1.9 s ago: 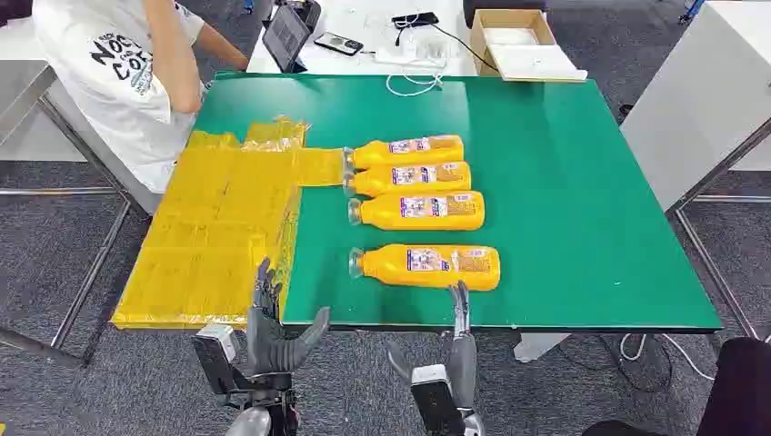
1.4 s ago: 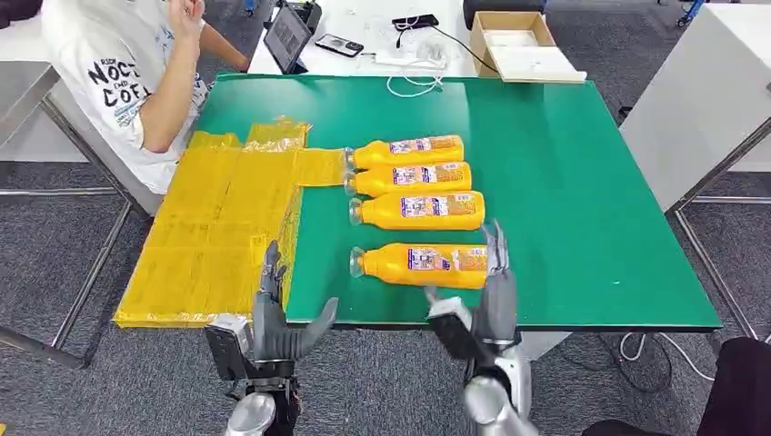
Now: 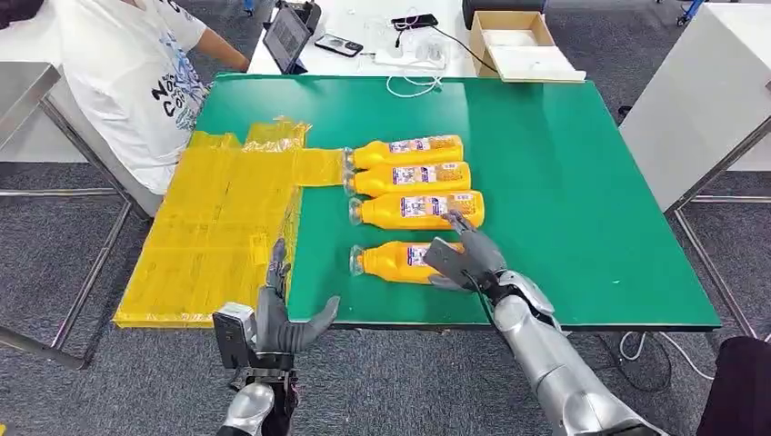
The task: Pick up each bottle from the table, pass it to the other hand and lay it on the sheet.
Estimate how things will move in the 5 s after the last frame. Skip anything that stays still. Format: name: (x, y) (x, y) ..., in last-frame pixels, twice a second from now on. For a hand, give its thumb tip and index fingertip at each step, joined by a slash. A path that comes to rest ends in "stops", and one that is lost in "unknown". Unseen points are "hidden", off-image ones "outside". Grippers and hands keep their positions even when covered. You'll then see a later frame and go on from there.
orange detergent bottle: (428, 265) (428, 265) (428, 263) (428, 260) (420, 259) (406, 223) (432, 204) (383, 244) (358, 261) (341, 265) (335, 272)
left robot hand: (337, 297)/(282, 238) (339, 297)/(283, 240) (341, 302)/(288, 245) (342, 303)/(290, 246) (344, 304)/(292, 247) (345, 303)/(292, 247) (345, 292)/(299, 236) (348, 284)/(314, 236) (349, 282)/(315, 236) (357, 283)/(316, 234) (357, 285)/(317, 228)
right robot hand: (429, 278)/(442, 214) (411, 287)/(418, 223) (434, 285)/(435, 223) (437, 283)/(433, 230) (434, 285)/(427, 237) (416, 260)/(428, 209) (431, 246)/(462, 196) (396, 285)/(417, 233) (373, 304)/(391, 250) (358, 307)/(371, 252) (350, 316)/(362, 259)

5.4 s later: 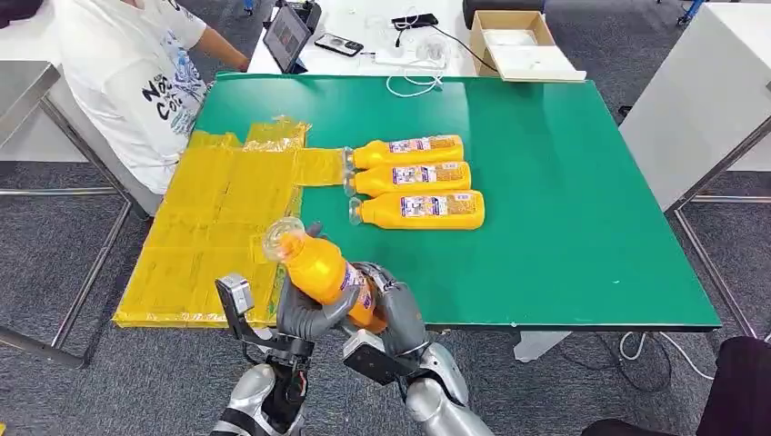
orange detergent bottle: (330, 278) (328, 279) (324, 281) (314, 267) (271, 228) (214, 200) (215, 223) (220, 242) (230, 251) (238, 251) (241, 251)
orange detergent bottle: (419, 211) (419, 211) (419, 211) (435, 250) (440, 269) stops
left robot hand: (358, 287)/(318, 224) (351, 278)/(326, 234) (348, 278)/(325, 240) (338, 260)/(312, 222) (301, 234)/(276, 182) (247, 224)/(236, 155) (247, 244)/(242, 188) (249, 259)/(251, 211) (255, 264)/(261, 218) (262, 262)/(269, 217) (272, 251)/(268, 210)
right robot hand: (343, 323)/(355, 265) (340, 323)/(351, 266) (336, 324)/(346, 267) (336, 323)/(353, 254) (364, 309)/(378, 228) (404, 293)/(411, 200) (403, 292)/(407, 200) (399, 292)/(399, 203) (391, 291)/(389, 207) (389, 285)/(386, 208) (391, 279)/(389, 208)
human hand (seated person) on the left: outside (149, 48)/(183, 49) (353, 182)/(364, 200) (373, 228)/(379, 243) (344, 158)/(354, 172) (181, 4)/(193, 0) outside outside outside (145, 2)/(157, 0) (146, 4)/(157, 0)
human hand (second person) on the right: outside outside outside outside outside (663, 409)/(630, 400) (658, 407)/(625, 396) (658, 406)/(620, 394) (669, 408)/(625, 395) (688, 408)/(637, 391) (718, 414)/(672, 406)

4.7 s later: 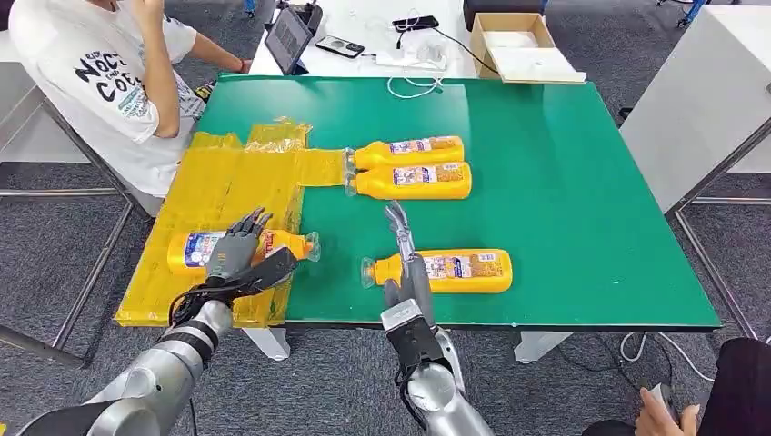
orange detergent bottle: (241, 251) (241, 251) (241, 251) (241, 251) (241, 251) (241, 233) (242, 188) (242, 144) (242, 133) stops
orange detergent bottle: (440, 271) (440, 271) (440, 271) (442, 268) (447, 262) (448, 260) (446, 256) (445, 252) (430, 202) (495, 178) (470, 187)
left robot hand: (265, 260)/(271, 214) (276, 245)/(266, 207) (247, 212)/(194, 176) (232, 204)/(152, 163) (247, 214)/(171, 167) (259, 219)/(187, 169) (268, 221)/(200, 171) (278, 222)/(213, 173) (319, 244)/(268, 190) (348, 260)/(314, 204) (336, 267)/(320, 205)
right robot hand: (389, 282)/(387, 208) (393, 278)/(390, 208) (392, 271)/(403, 206) (419, 269)/(434, 213) (443, 284)/(450, 220) (456, 287)/(457, 225) (467, 289)/(467, 232) (477, 290)/(477, 238) (453, 257)/(480, 199) (485, 237)/(548, 188) (465, 248)/(519, 193)
human hand (seated person) on the left: (145, 2)/(157, 0) (146, 5)/(157, 0) (147, 5)/(159, 0) (164, 16)/(176, 12) (186, 35)/(195, 29) (189, 50)/(196, 44) (199, 86)/(212, 81) (210, 122)/(227, 118) (192, 57)/(210, 64) (149, 4)/(161, 0) (147, 2)/(160, 0)
human hand (second person) on the right: (696, 407)/(642, 389) (732, 419)/(691, 417) outside outside (752, 423)/(726, 428) (744, 422)/(719, 426) outside outside outside outside outside

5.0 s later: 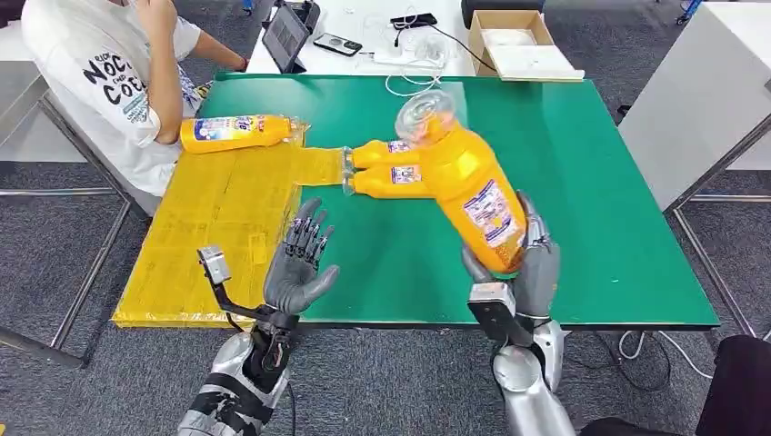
orange detergent bottle: (470, 187) (354, 229) (341, 225) (323, 236) (302, 255) (293, 260) (284, 260) (281, 254) (245, 201) (244, 196) (241, 241)
orange detergent bottle: (407, 181) (407, 181) (407, 181) (407, 181) (407, 181) (407, 181) (407, 181) (407, 181) (413, 198) (427, 265) (430, 270)
left robot hand: (336, 267)/(320, 205) (351, 283)/(325, 229) (350, 280)/(322, 225) (348, 278)/(320, 222) (345, 278)/(320, 218) (337, 275)/(323, 228) (329, 271)/(312, 237) (325, 265)/(305, 230) (287, 213)/(242, 187) (264, 215)/(227, 172) (247, 255)/(243, 214)
right robot hand: (465, 248)/(519, 193) (372, 293)/(399, 232) (363, 287)/(384, 226) (349, 294)/(365, 232) (333, 310)/(343, 244) (325, 313)/(335, 251) (318, 313)/(319, 245) (318, 316)/(336, 248) (326, 307)/(339, 243) (362, 283)/(368, 213) (396, 275)/(408, 188)
human hand (seated person) on the left: (147, 2)/(160, 0) (147, 1)/(160, 0) (147, 1)/(160, 0) (146, 1)/(159, 0) (144, 1)/(157, 0) (142, 1)/(155, 0) (147, 2)/(159, 0) (292, 108)/(307, 96) (362, 190)/(371, 210) (371, 235)/(376, 257) (388, 176)/(390, 193)
human hand (second person) on the right: outside outside outside outside outside outside outside outside (690, 419)/(654, 413) (650, 420)/(613, 407) (638, 419)/(605, 409)

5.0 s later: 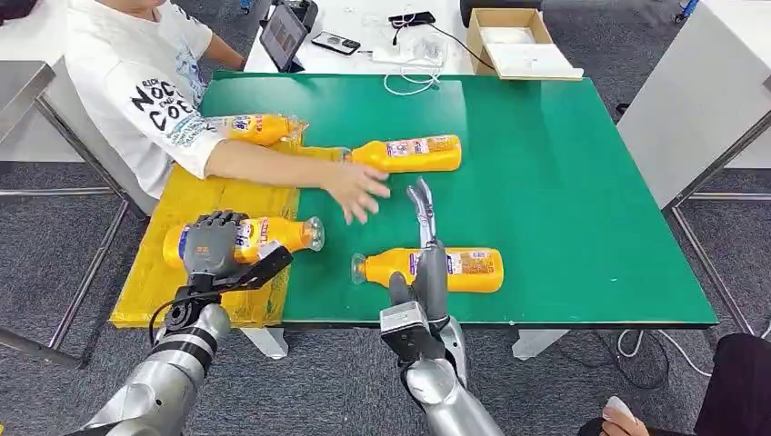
orange detergent bottle: (241, 241) (237, 254) (245, 248) (246, 248) (247, 247) (248, 247) (240, 201) (233, 162) (230, 154) stops
orange detergent bottle: (430, 270) (430, 270) (430, 270) (430, 269) (431, 269) (431, 269) (433, 263) (432, 258) (421, 260) (411, 259) (398, 266)
left robot hand: (247, 255)/(243, 214) (246, 267)/(240, 228) (254, 258)/(260, 212) (241, 243)/(218, 202) (228, 227)/(175, 191) (214, 212)/(133, 181) (236, 222)/(160, 185) (256, 230)/(186, 188) (269, 231)/(202, 187) (271, 232)/(204, 187) (277, 234)/(213, 191)
right robot hand: (396, 275)/(408, 188) (399, 272)/(410, 187) (393, 271)/(399, 190) (403, 273)/(412, 203) (413, 275)/(425, 215) (423, 277)/(438, 228) (448, 286)/(457, 230) (467, 293)/(471, 233) (464, 293)/(467, 235) (449, 295)/(461, 244) (434, 303)/(447, 253)
human hand (seated person) on the left: (388, 176)/(390, 193) (181, 58)/(193, 57) (170, 52)/(182, 51) (182, 98)/(197, 100) (195, 144)/(212, 149) (207, 190)/(228, 198) (211, 164)/(230, 175) (213, 141)/(230, 154) (201, 120)/(217, 128) (176, 60)/(188, 62) (179, 62)/(191, 62)
human hand (second person) on the right: (638, 419)/(605, 409) (647, 416)/(605, 407) (659, 416)/(612, 408) outside outside outside outside outside outside outside outside

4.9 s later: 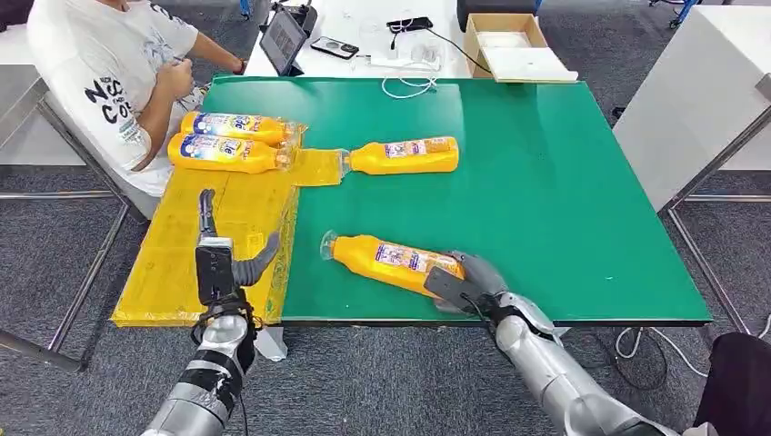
orange detergent bottle: (399, 266) (395, 266) (428, 196) (453, 185) (415, 213) (384, 235) (383, 238) (364, 241) (341, 245) (323, 249) (316, 252)
left robot hand: (276, 234)/(212, 190) (279, 235)/(214, 193) (261, 243)/(195, 212) (282, 248)/(227, 217) (307, 253)/(269, 209) (328, 257)/(304, 204) (330, 259)/(307, 207) (337, 263)/(317, 206) (345, 267)/(329, 204) (351, 269)/(334, 204) (352, 267)/(330, 205)
right robot hand: (435, 302)/(447, 253) (431, 306)/(447, 255) (445, 261)/(484, 214) (460, 252)/(512, 208) (435, 274)/(476, 224) (414, 294)/(446, 238) (412, 298)/(443, 240) (397, 302)/(423, 243) (379, 305)/(399, 246) (363, 308)/(379, 249) (355, 308)/(370, 252)

